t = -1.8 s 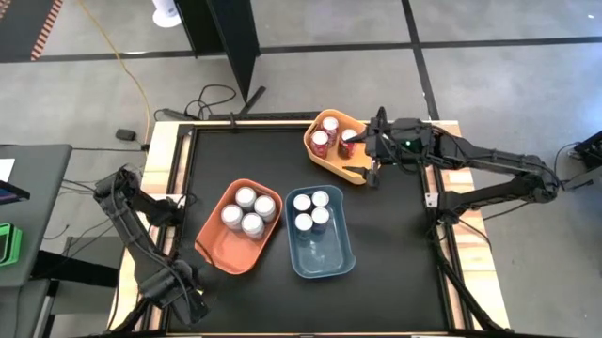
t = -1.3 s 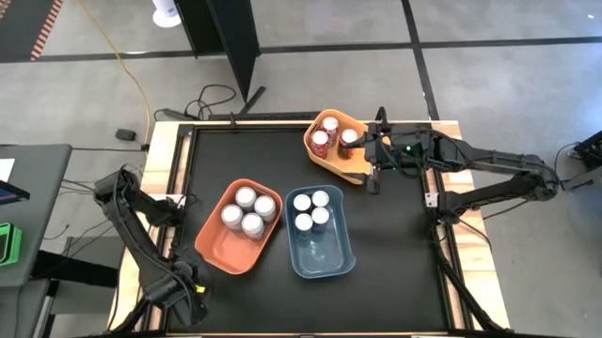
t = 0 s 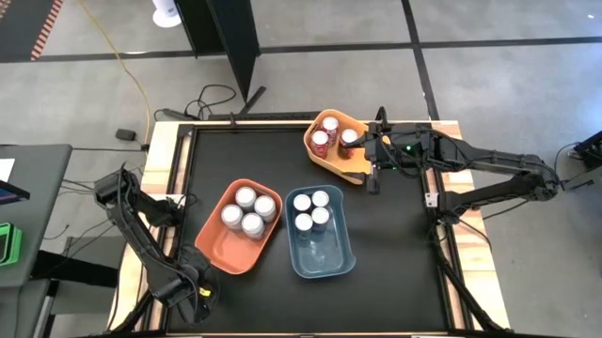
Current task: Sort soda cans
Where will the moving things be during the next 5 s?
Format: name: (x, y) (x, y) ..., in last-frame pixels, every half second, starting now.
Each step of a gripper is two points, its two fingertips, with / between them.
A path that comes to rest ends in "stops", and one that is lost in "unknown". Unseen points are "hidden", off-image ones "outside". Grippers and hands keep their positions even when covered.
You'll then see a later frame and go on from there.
red soda can: hidden hidden hidden (250, 208) (281, 179) (313, 150) (316, 146) (306, 140) (300, 138) (306, 138) (308, 138)
robot's left gripper: (181, 280)/(198, 293) (180, 280)/(198, 291) (206, 243)/(223, 255) (244, 182)/(258, 195) (292, 150)/(301, 166) (313, 141)/(315, 159) (319, 135)/(317, 154) (300, 125)/(299, 146) (297, 124)/(296, 144) (305, 125)/(302, 145) (310, 126)/(308, 147)
robot's right gripper: (341, 174)/(343, 148) (341, 174)/(343, 148) (342, 175)/(344, 149) (353, 177)/(354, 151) (367, 176)/(369, 149) (366, 171)/(371, 146) (351, 175)/(359, 152) (352, 162)/(360, 148) (369, 151)/(371, 149) (355, 150)/(357, 148) (329, 162)/(336, 137)

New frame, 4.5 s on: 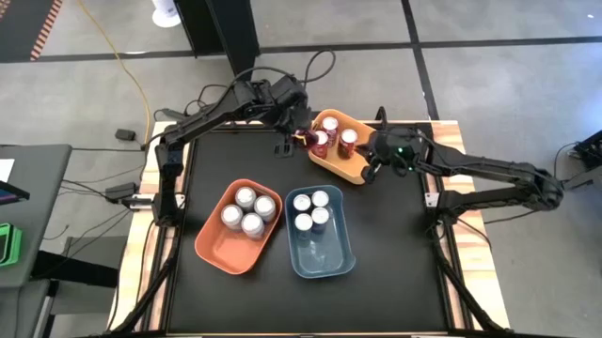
red soda can: (306, 138) (308, 138) (309, 137) (308, 137) (308, 137) (308, 137) (314, 133) (340, 131) (345, 140) stops
robot's left gripper: (305, 125)/(302, 145) (310, 126)/(308, 147) (307, 126)/(308, 146) (309, 129)/(310, 149) (308, 129)/(309, 149) (309, 126)/(310, 151) (311, 115)/(312, 140) (320, 114)/(321, 138) (337, 123)/(335, 144) (346, 130)/(345, 150) (352, 129)/(352, 147)
robot's right gripper: (355, 150)/(357, 148) (329, 162)/(336, 137) (301, 156)/(311, 131) (291, 151)/(301, 127) (291, 148)/(300, 129) (292, 150)/(301, 132) (305, 145)/(315, 127) (329, 143)/(341, 128) (334, 152)/(345, 137) stops

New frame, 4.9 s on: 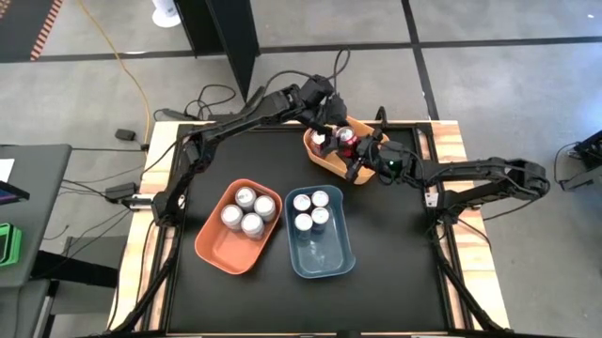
red soda can: (345, 141) (345, 141) (345, 142) (344, 143) (341, 144) (336, 143) (334, 146) (333, 149) stops
robot's left gripper: (352, 128)/(351, 147) (351, 134)/(351, 149) (351, 135)/(350, 150) (347, 134)/(347, 150) (346, 133)/(345, 150) (342, 131)/(342, 147) (339, 136)/(339, 152) stops
robot's right gripper: (335, 154)/(345, 139) (335, 156)/(345, 140) (334, 155)/(346, 138) (337, 157)/(348, 140) (339, 159)/(350, 141) (339, 160)/(352, 140) (344, 163)/(356, 142) (354, 166)/(366, 145) stops

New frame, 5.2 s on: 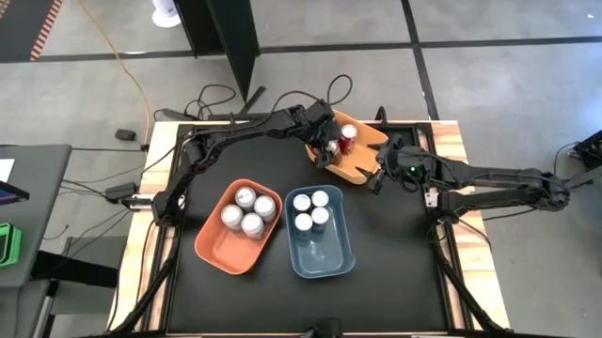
robot's left gripper: (335, 140)/(337, 156) (334, 135)/(337, 154) (337, 129)/(340, 150) (322, 129)/(324, 140) (324, 124)/(324, 124) (298, 115)/(298, 115) (256, 142)/(256, 142) (247, 156)/(247, 156) (246, 159)/(246, 159) (233, 159)/(233, 159) (233, 158)/(233, 158)
robot's right gripper: (355, 168)/(368, 146) (355, 168)/(368, 146) (356, 168)/(368, 146) (361, 165)/(367, 155) (366, 154)/(366, 154) (364, 153)/(364, 153) (366, 154)/(366, 154) (363, 156)/(363, 156) (379, 156)/(380, 156) (389, 158)/(389, 158) (381, 175)/(381, 175)

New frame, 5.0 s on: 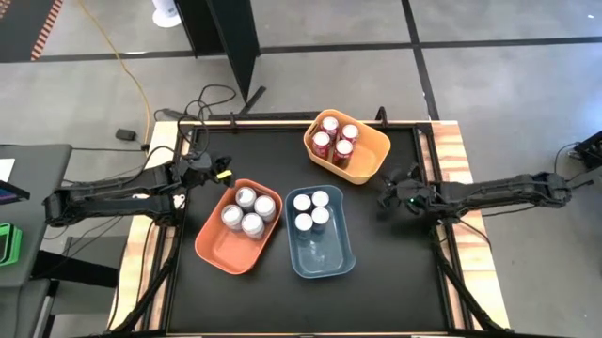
robot's right gripper: (381, 175)/(381, 175) (381, 166)/(383, 164) (379, 164)/(381, 163) (375, 164)/(376, 163) (369, 172)/(369, 171) (361, 186)/(362, 184) (364, 161)/(364, 161) (356, 145)/(356, 145) (352, 144)/(352, 144) (361, 153)/(361, 153) (359, 164)/(359, 164)

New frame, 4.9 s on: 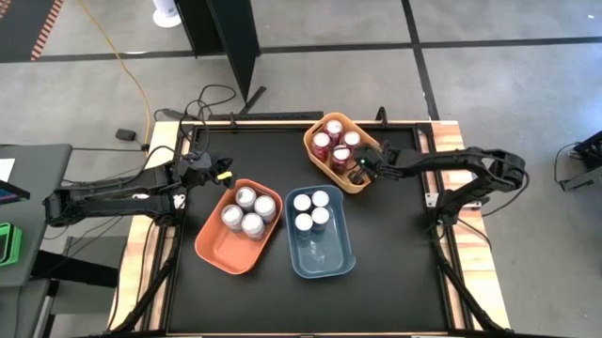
red soda can: (340, 161) (340, 171) (350, 182) (356, 193) (358, 201) (361, 209) (363, 215) stops
yellow-orange plastic bin: (344, 153) (345, 163) (355, 177) (363, 189) (366, 196) (369, 203) (372, 209) stops
red soda can: (321, 146) (322, 158) (331, 167) (339, 177) (341, 184) (343, 191) (345, 197) stops
red soda can: (333, 133) (335, 145) (346, 155) (355, 165) (357, 172) (359, 179) (361, 185) stops
red soda can: (350, 146) (352, 156) (363, 169) (371, 181) (373, 188) (376, 195) (378, 201) stops
blue plastic bin: (319, 233) (319, 233) (319, 233) (319, 233) (315, 235) (310, 238) stops
robot's left gripper: (234, 159)/(234, 159) (234, 159)/(234, 159) (234, 159)/(234, 159) (234, 159)/(234, 159) (239, 153)/(239, 153) (240, 152)/(240, 152) (243, 158)/(243, 158) (243, 158)/(243, 158) (245, 168)/(245, 168) (223, 188)/(223, 188) (212, 218)/(212, 218)
robot's right gripper: (360, 162)/(360, 162) (363, 175)/(363, 175) (375, 189)/(375, 189) (380, 202)/(380, 202) (382, 212)/(382, 212) (385, 220)/(385, 220) (384, 223)/(384, 223) (385, 218)/(385, 218) (374, 209)/(374, 209) (384, 194)/(384, 194) (404, 188)/(404, 188)

